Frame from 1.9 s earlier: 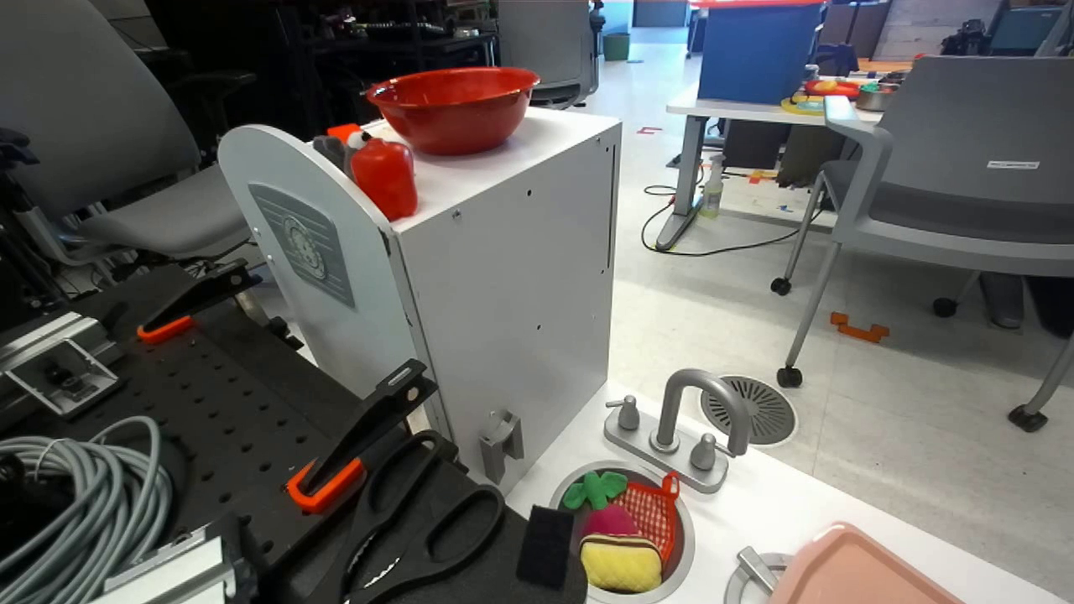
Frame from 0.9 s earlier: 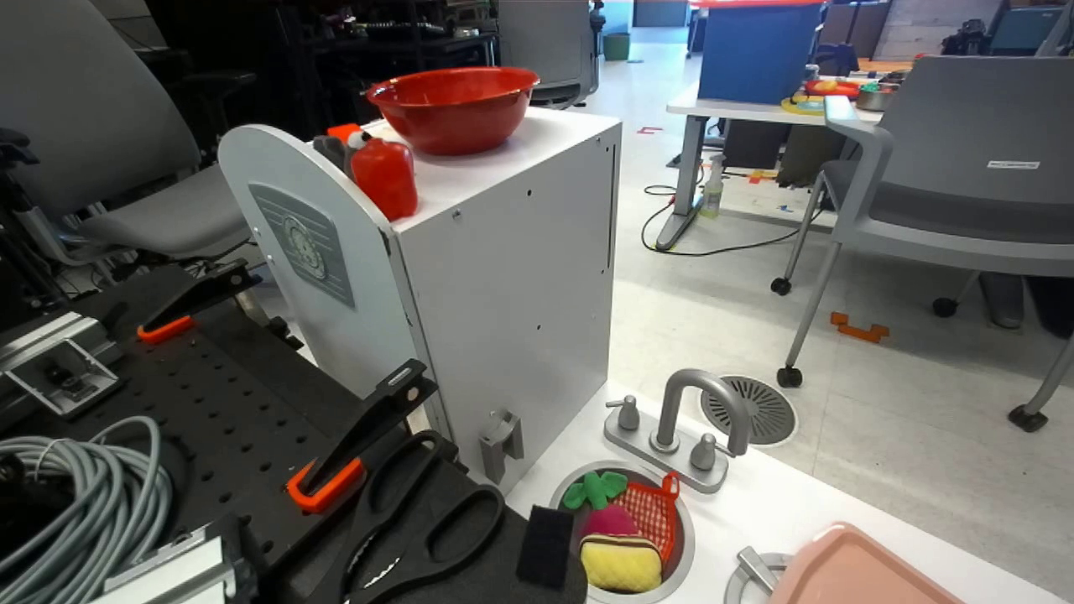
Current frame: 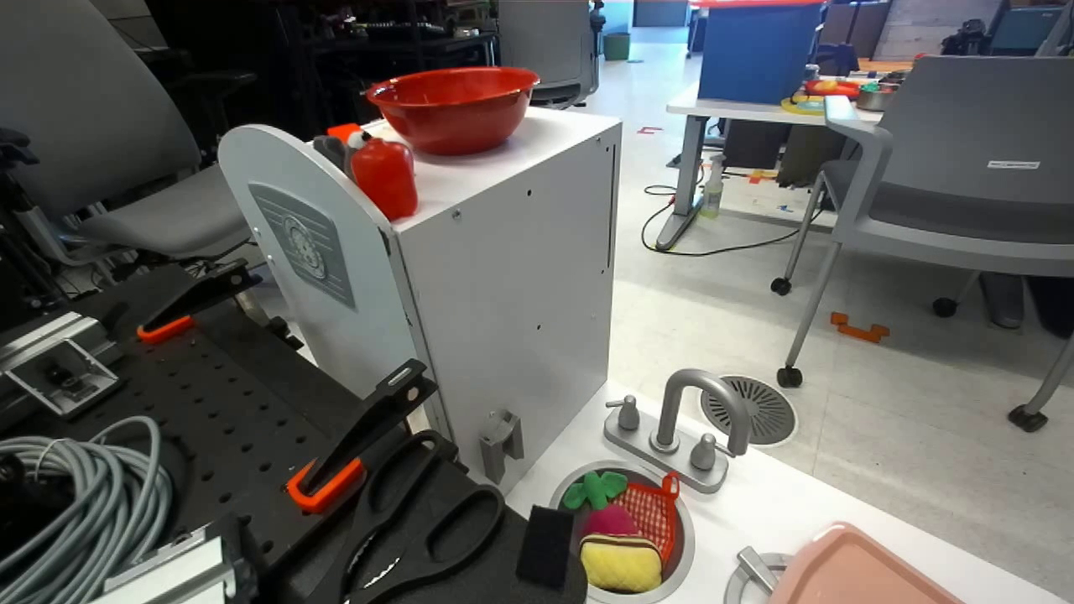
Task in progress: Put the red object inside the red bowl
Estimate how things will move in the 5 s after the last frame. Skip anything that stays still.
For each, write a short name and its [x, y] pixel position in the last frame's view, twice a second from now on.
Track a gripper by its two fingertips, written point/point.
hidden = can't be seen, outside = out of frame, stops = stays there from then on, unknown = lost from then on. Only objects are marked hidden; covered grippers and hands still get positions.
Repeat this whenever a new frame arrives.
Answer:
black robot gripper: outside outside outside [358, 101]/[341, 78] [399, 93]/[377, 70] [429, 66]/[405, 45] [416, 69]/[395, 47] [404, 72]/[385, 48] [396, 77]/[379, 52] [389, 99]/[373, 70] [380, 129]/[365, 96]

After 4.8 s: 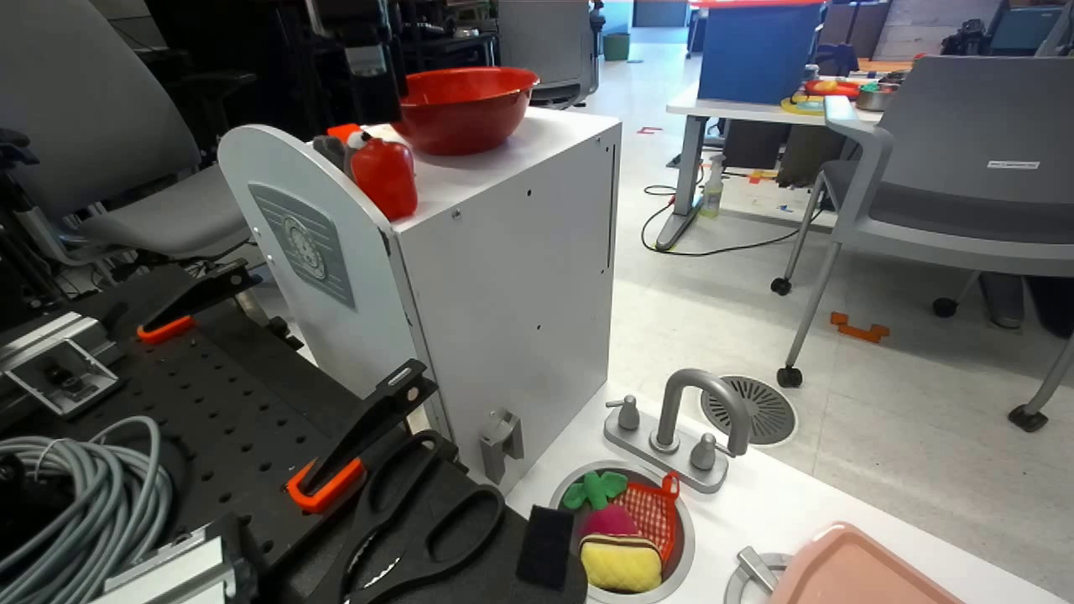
red toy bell pepper: [383, 178] [383, 178] [383, 178] [383, 178] [384, 176] [389, 173] [398, 139] [405, 100] [417, 81] [439, 63] [455, 42]
black robot gripper: [379, 121]/[364, 89] [381, 142]/[366, 108] [381, 164]/[366, 129] [385, 177]/[372, 142] [390, 184]/[377, 157] [396, 180]/[382, 158] [409, 144]/[394, 125] [416, 102]/[402, 86] [430, 81]/[414, 68] [452, 60]/[435, 49] [468, 36]/[451, 27]

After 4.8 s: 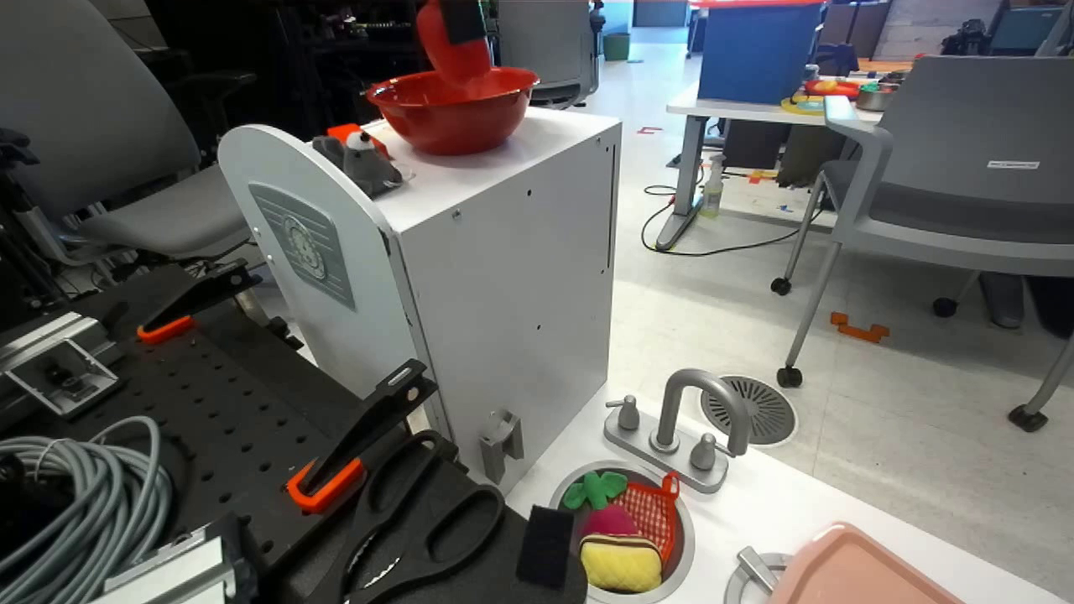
red toy bell pepper: [455, 44] [456, 39] hidden hidden hidden hidden [396, 1] [402, 11] [428, 39] [445, 74] hidden

